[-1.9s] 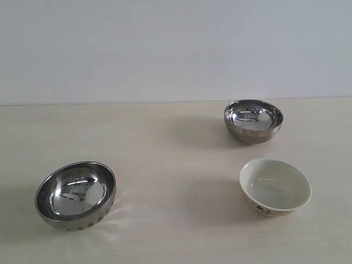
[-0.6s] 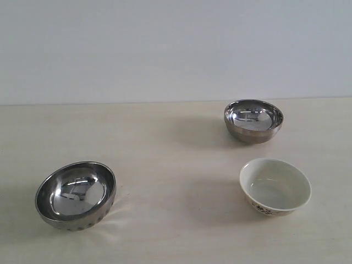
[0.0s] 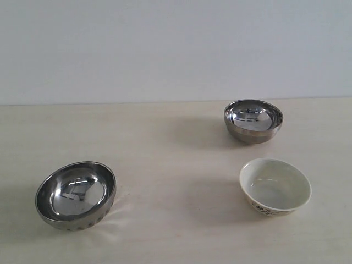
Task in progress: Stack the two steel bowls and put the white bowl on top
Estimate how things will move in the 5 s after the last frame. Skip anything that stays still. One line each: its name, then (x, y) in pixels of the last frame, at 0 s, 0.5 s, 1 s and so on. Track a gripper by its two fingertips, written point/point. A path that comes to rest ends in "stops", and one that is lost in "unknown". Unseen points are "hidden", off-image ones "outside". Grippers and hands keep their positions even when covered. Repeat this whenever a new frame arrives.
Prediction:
smooth steel bowl: (254, 122) (254, 122) (254, 122) (254, 122) (251, 124) (257, 92) (241, 92) (197, 153) (181, 184) (178, 187) (179, 185)
robot's right gripper: outside (258, 64)/(271, 68) (274, 78)/(300, 81) (267, 115)/(289, 118) (274, 128)/(276, 129) (283, 94)/(284, 94) (268, 82)/(269, 82) (218, 154)/(219, 154) (207, 180)/(207, 180) (206, 187)/(207, 187) (200, 190)/(214, 190)

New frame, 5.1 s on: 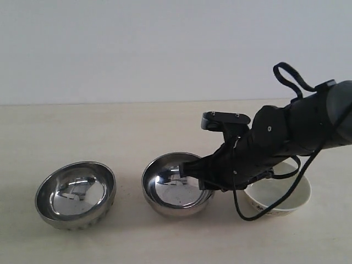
dimpled steel bowl: (76, 196) (76, 196) (76, 196) (76, 196) (76, 196) (76, 196) (76, 197) (76, 200) (82, 188) (99, 151) (126, 139)
robot's right gripper: (199, 188)/(214, 188) (199, 171)/(215, 170) (164, 169)/(182, 166) (119, 178)/(139, 172) (103, 157)/(124, 152) (83, 159)/(109, 148) (95, 181)/(116, 167) (99, 187)/(116, 177) (108, 182)/(109, 182) (111, 136)/(111, 136) (169, 107)/(169, 107)

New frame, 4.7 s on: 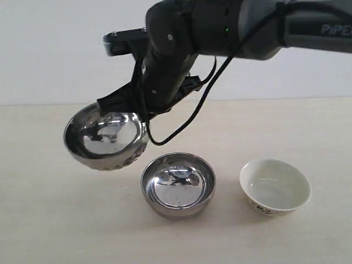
dimpled steel bowl: (106, 136) (139, 141) (164, 151) (169, 160) (173, 169) (186, 160) (194, 151) (180, 158) (176, 165) (178, 175) (178, 179)
robot's right gripper: (141, 117)/(141, 117) (175, 111)/(175, 111) (195, 139)/(195, 139) (201, 152)/(201, 152) (203, 157)/(203, 157) (202, 153)/(202, 153) (223, 142)/(223, 142) (204, 151)/(204, 151) (203, 157)/(204, 157) (205, 162)/(206, 162) (199, 151)/(220, 149)

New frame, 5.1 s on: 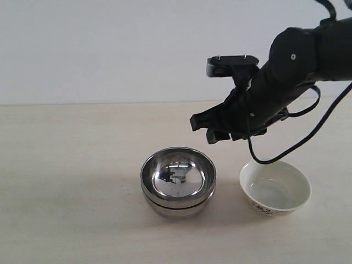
white ceramic bowl: (275, 187) (275, 187) (275, 187) (275, 187) (271, 187) (267, 186) (270, 172) (257, 151) (233, 125) (197, 123) (176, 148)
robot's right gripper: (207, 140)/(229, 137) (285, 129)/(311, 129) (290, 171)/(315, 171) (284, 188)/(309, 188) (293, 190)/(295, 190) (293, 190)/(295, 190) (300, 165)/(300, 165) (289, 140)/(289, 140) (263, 120)/(263, 120) (225, 122)/(226, 122) (201, 146)/(201, 146)

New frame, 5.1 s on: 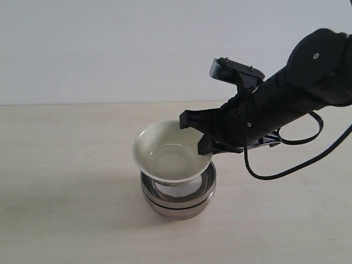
white ceramic bowl: (173, 153) (175, 167) (176, 175) (178, 178) stops
robot's right gripper: (201, 150)/(201, 150) (201, 162)/(201, 162) (192, 160)/(210, 163) (192, 155)/(218, 156) (226, 136)/(227, 136) (252, 130)/(252, 130) (302, 128)/(302, 128) (300, 141)/(300, 141) (300, 141)/(300, 141) outside outside

